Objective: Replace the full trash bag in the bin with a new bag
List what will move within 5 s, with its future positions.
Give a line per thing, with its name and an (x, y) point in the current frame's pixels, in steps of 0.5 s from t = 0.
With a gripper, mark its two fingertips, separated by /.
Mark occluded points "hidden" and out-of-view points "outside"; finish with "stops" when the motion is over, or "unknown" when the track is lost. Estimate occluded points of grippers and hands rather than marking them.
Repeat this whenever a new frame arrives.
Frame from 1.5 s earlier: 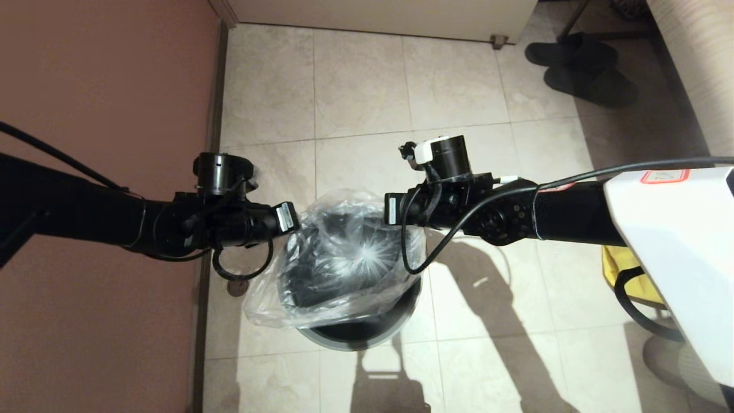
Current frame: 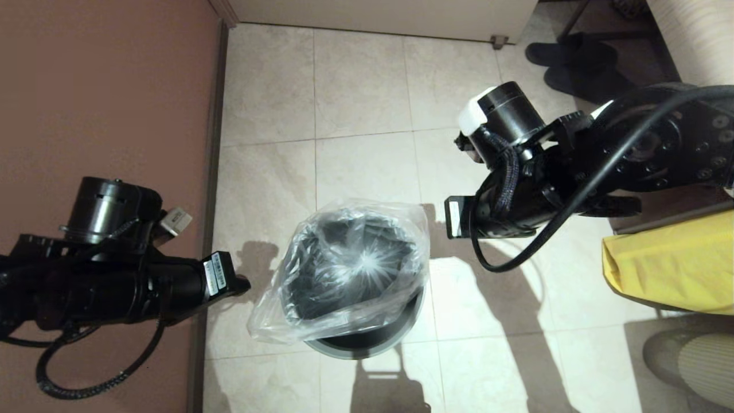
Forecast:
clear plastic trash bag: (345, 272) (347, 273) (349, 274) (352, 275) (354, 280) (354, 282) (352, 283) (352, 283) (352, 283) (344, 292) (339, 298)
round black trash bin: (353, 286) (353, 286) (353, 286) (353, 286) (353, 286) (353, 286) (353, 286) (353, 286) (353, 286) (346, 294) (343, 300)
robot's left gripper: (246, 287)/(247, 286) (300, 293)/(301, 293) (325, 312)/(326, 311) (324, 340)/(325, 340) (324, 367)/(325, 367) (329, 376)/(330, 376) (324, 371)/(325, 370) (267, 370)/(268, 370) outside outside outside
robot's right gripper: (462, 226)/(464, 226) (528, 282)/(530, 281) (590, 286)/(592, 286) (597, 285)/(599, 285) (601, 294)/(603, 294) (596, 291)/(598, 291) (594, 289)/(596, 289) (533, 294)/(535, 294) (438, 290)/(439, 289) (426, 306)/(427, 304) (408, 300)/(409, 299)

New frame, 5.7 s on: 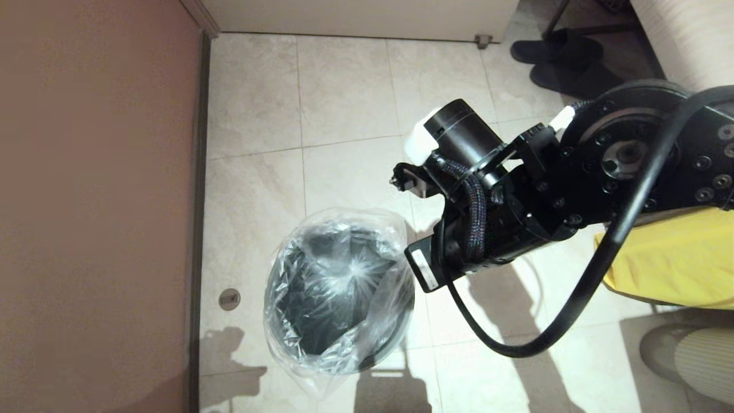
robot's right gripper: (426, 264)/(427, 263) (428, 251)/(429, 251) (432, 245)/(434, 244) (426, 245)/(427, 244) (378, 274)/(379, 273) (369, 304)/(370, 303) (354, 318)/(355, 317) (356, 315)/(357, 314) (361, 309)/(362, 308) (392, 317)/(393, 316) (398, 334)/(399, 333)

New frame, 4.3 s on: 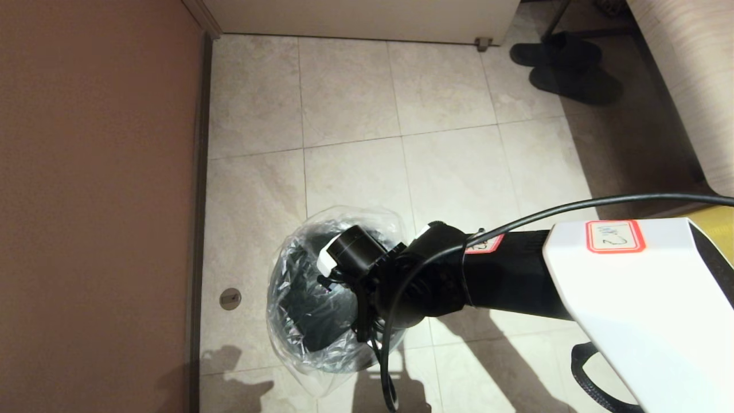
robot's left gripper: outside outside outside outside outside outside outside outside outside (131, 406)/(132, 407) (142, 398)/(142, 399)
robot's right gripper: (380, 311)/(381, 310) (402, 328)/(403, 327) (389, 356)/(390, 355) (382, 362)/(383, 361) (393, 367)/(394, 366) (416, 351)/(417, 350) (386, 325)/(388, 324) (383, 321)/(384, 321) (398, 327)/(399, 326) (405, 347)/(406, 346) (388, 352)/(390, 351)

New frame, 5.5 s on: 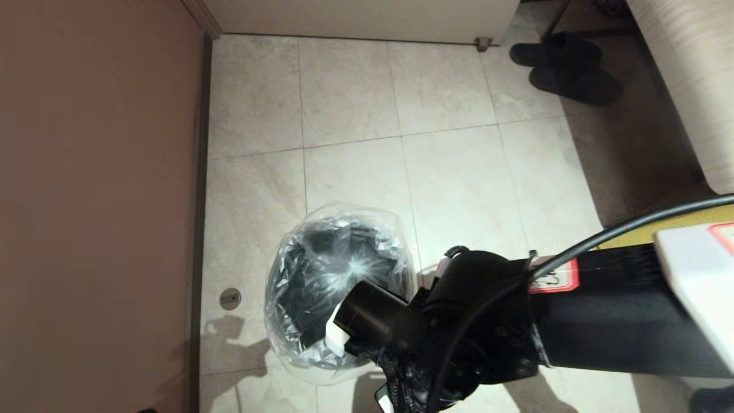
clear plastic trash bag: (341, 294) (341, 294) (341, 294) (341, 294) (341, 294) (341, 294) (341, 293) (340, 292) (330, 290) (329, 298) (327, 303)
robot's left gripper: (154, 410)/(155, 410) outside outside outside outside stops
robot's right gripper: (412, 388)/(413, 387) (425, 353)/(426, 352) (384, 351)/(423, 334) (359, 360)/(414, 337) (348, 349)/(404, 326) (356, 343)/(416, 318) (369, 334)/(428, 311) (386, 323)/(411, 315) (401, 320)/(402, 319) (404, 346)/(405, 345) (392, 360)/(393, 360)

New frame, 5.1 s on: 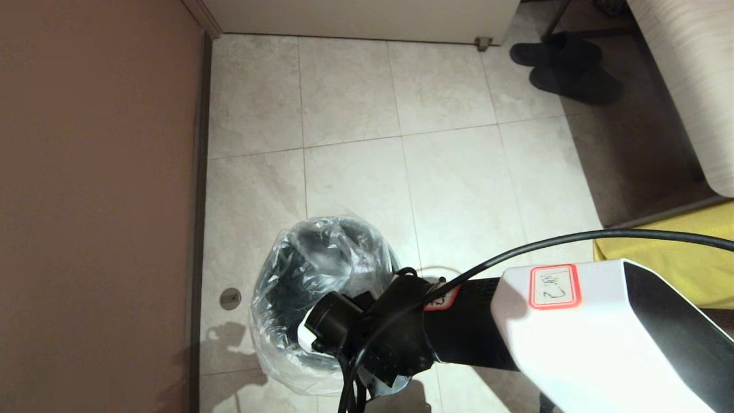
robot's left gripper: outside outside outside outside outside outside outside outside outside outside (68, 372)/(69, 373)
robot's right gripper: (393, 362)/(394, 361) (382, 356)/(412, 340) (387, 362)/(437, 337) (383, 365)/(434, 340) (350, 309)/(352, 308) (321, 301)/(322, 301) (320, 300)/(321, 299) (326, 285)/(327, 284) (334, 265)/(335, 265) (447, 284)/(449, 284) (626, 216)/(628, 216)

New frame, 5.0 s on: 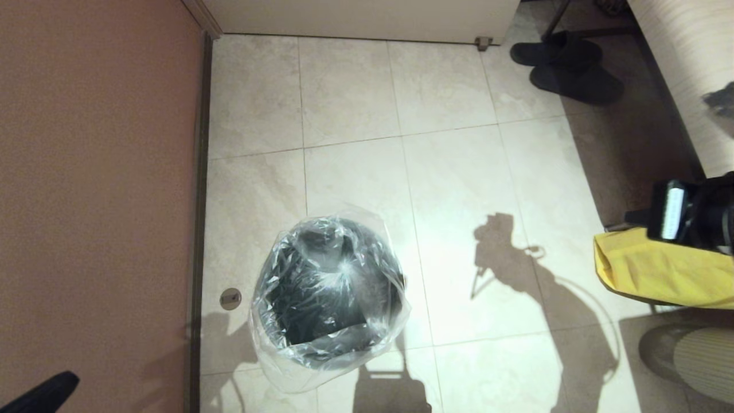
robot's left gripper: (68, 372)/(69, 373) outside outside outside outside outside outside outside outside stops
robot's right gripper: (626, 216)/(628, 216) outside outside outside outside outside outside outside outside outside outside

